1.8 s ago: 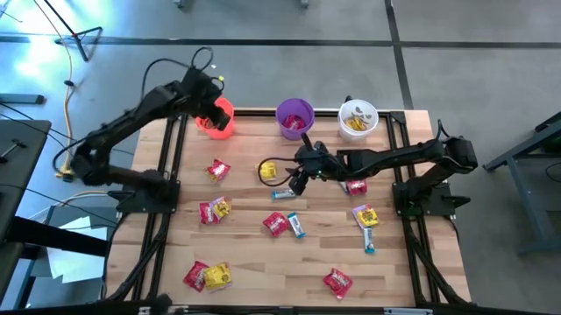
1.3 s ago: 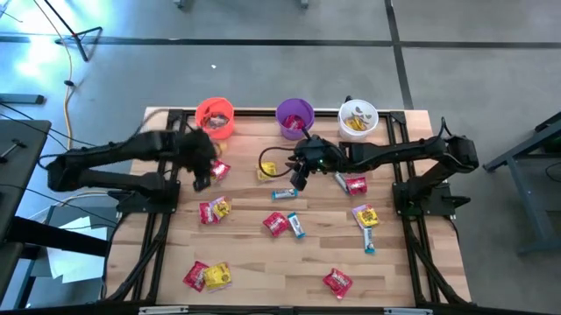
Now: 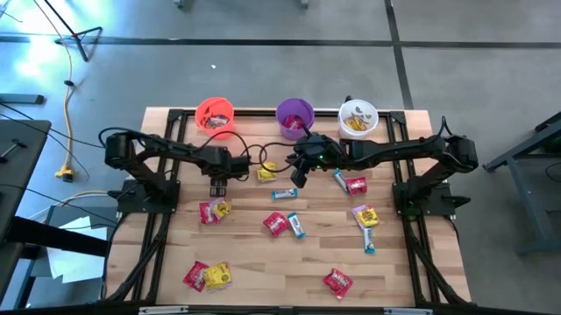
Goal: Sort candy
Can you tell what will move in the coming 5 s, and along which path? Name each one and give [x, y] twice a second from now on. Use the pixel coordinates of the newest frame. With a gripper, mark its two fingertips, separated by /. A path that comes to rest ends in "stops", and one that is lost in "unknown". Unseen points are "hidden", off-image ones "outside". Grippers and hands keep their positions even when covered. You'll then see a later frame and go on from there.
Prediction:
robot's left gripper: [220, 169]/[220, 177] [228, 166]/[228, 167] [226, 170]/[226, 172] [226, 173]/[226, 173] [235, 170]/[235, 170] [235, 174]/[235, 177] [225, 159]/[229, 168] [227, 163]/[227, 164] [263, 141]/[263, 141] [294, 115]/[294, 115] [293, 120]/[293, 120]
robot's right gripper: [286, 160]/[288, 158] [286, 160]/[288, 157] [287, 159]/[288, 157] [287, 159]/[288, 157] [287, 159]/[289, 157] [290, 161]/[291, 159] [290, 161]/[291, 158] [290, 160]/[291, 158] [290, 160]/[291, 158] [295, 155]/[297, 152] [296, 153]/[297, 151]

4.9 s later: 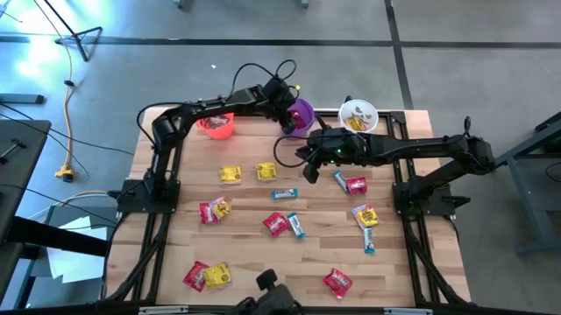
blue and silver candy bar: [368, 240] [368, 240] [368, 240] [368, 240] [368, 240] [368, 240] [368, 240] [368, 240] [368, 238] [366, 235] [357, 237]
robot's left gripper: [293, 119]/[293, 119] [292, 117]/[294, 119] [291, 105]/[292, 107] [304, 117]/[304, 117] [271, 142]/[271, 142] [244, 152]/[244, 152] [238, 154]/[238, 154] stops
robot's right gripper: [296, 154]/[297, 151] [296, 153]/[297, 151] [296, 153]/[297, 151] [296, 156]/[297, 154] [329, 174]/[331, 172] [346, 198]/[352, 194] [355, 234]/[365, 230] [367, 255]/[378, 253] [366, 254]/[377, 253] [366, 250]/[377, 250] [365, 249]/[366, 249]

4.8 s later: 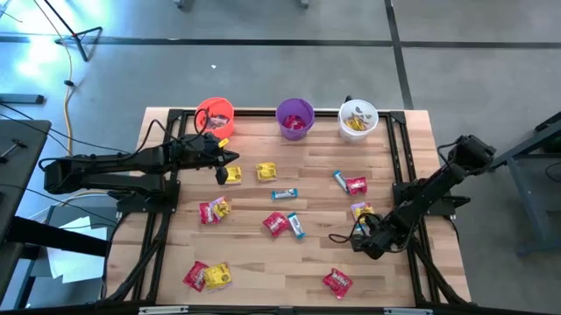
blue and silver candy bar: [364, 234] [347, 241] [343, 243] [343, 243] [342, 243] [340, 243] [339, 240] [337, 237] [334, 233] stops
robot's left gripper: [239, 155]/[239, 155] [239, 156]/[239, 156] [245, 173]/[245, 173] [256, 181]/[256, 181] [279, 193]/[279, 193] [304, 214]/[307, 217] [318, 220]/[321, 224] [321, 230]/[324, 234] [324, 224]/[328, 228] stops
robot's right gripper: [364, 250]/[370, 250] [360, 246]/[360, 246] [353, 243]/[354, 243] [357, 245]/[357, 245] [355, 249]/[355, 249] [354, 247]/[354, 247] [353, 246]/[353, 246] [348, 241]/[348, 241] [346, 237]/[346, 237] stops

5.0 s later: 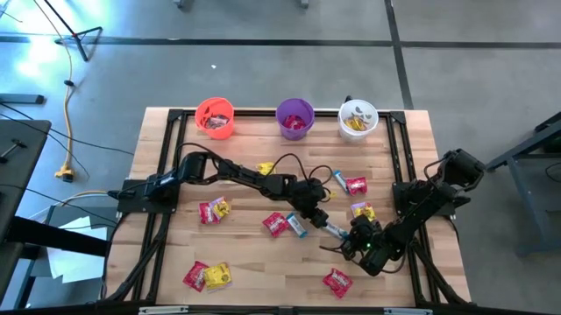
blue and silver candy bar: [335, 231] [334, 231] [333, 231] [333, 230] [333, 229] [333, 227] [332, 215] [319, 176] [273, 125] [226, 105] [215, 112]
robot's left gripper: [322, 223]/[326, 226] [322, 221]/[326, 225] [322, 220]/[326, 224] [322, 220]/[326, 224] [324, 225]/[328, 228] [330, 223]/[330, 223] [328, 213]/[328, 213] [320, 178]/[320, 178] [271, 118]/[271, 118] [209, 99]/[209, 99] [211, 111]/[211, 111]
robot's right gripper: [344, 237]/[344, 237] [338, 242]/[338, 242] [340, 239]/[340, 239] [342, 236]/[342, 236] [340, 232]/[340, 232] [340, 231]/[340, 231] [337, 230]/[337, 229] [331, 224]/[334, 219] [323, 208]/[324, 208] [319, 195]/[319, 195] [319, 188]/[319, 187]

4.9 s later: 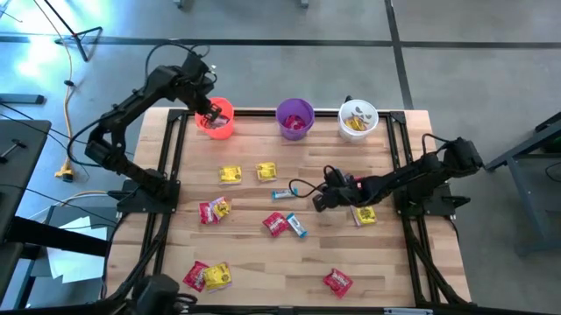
yellow candy packet: [220, 208] [220, 208] [220, 208] [220, 208] [220, 208] [220, 208] [229, 196] [245, 176] [260, 156] [274, 139] [279, 133]
robot's left gripper: [207, 111]/[208, 111] [210, 116]/[211, 117] [208, 106]/[213, 109] [206, 149]/[209, 154] [215, 184]/[217, 192] [218, 198]/[219, 209] [221, 204]/[223, 212] [238, 196]/[238, 196] [263, 153]/[263, 153] [273, 137]/[273, 137] [279, 132]/[279, 132]
robot's right gripper: [319, 189]/[319, 189] [318, 189]/[318, 189] [313, 181]/[313, 181] [310, 173]/[310, 173] [310, 175]/[310, 175] [310, 175]/[310, 175] [310, 175]/[310, 175] [300, 171]/[300, 170] [285, 157]/[286, 156] [279, 142]/[284, 135] [281, 137]/[283, 135]

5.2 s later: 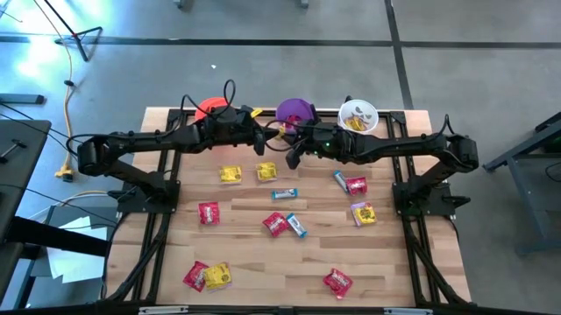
yellow candy packet: [280, 132] [280, 129] [315, 113] [341, 115] [357, 123] [358, 124] hidden [358, 124] stops
blue and silver candy bar: [284, 193] [284, 193] [284, 193] [284, 193] [284, 193] [284, 193] [284, 193] [285, 193] [286, 189] [278, 173] [268, 151]
robot's left gripper: [279, 132]/[279, 132] [275, 127]/[277, 130] [262, 130]/[265, 134] [256, 138]/[258, 141] [250, 146]/[253, 150] [252, 165]/[253, 168] [270, 178]/[270, 180] [280, 192]/[279, 202] [280, 188]/[281, 198] [275, 185]/[275, 186] [241, 135]/[241, 135]
robot's right gripper: [282, 135]/[282, 134] [283, 132]/[283, 132] [312, 115]/[312, 115] [356, 110]/[356, 110] [359, 115]/[361, 114] [350, 106]/[357, 102] [343, 133]/[344, 132] [343, 140]/[344, 139] [343, 140]/[344, 139] [343, 140]/[344, 139] [338, 131]/[339, 130]

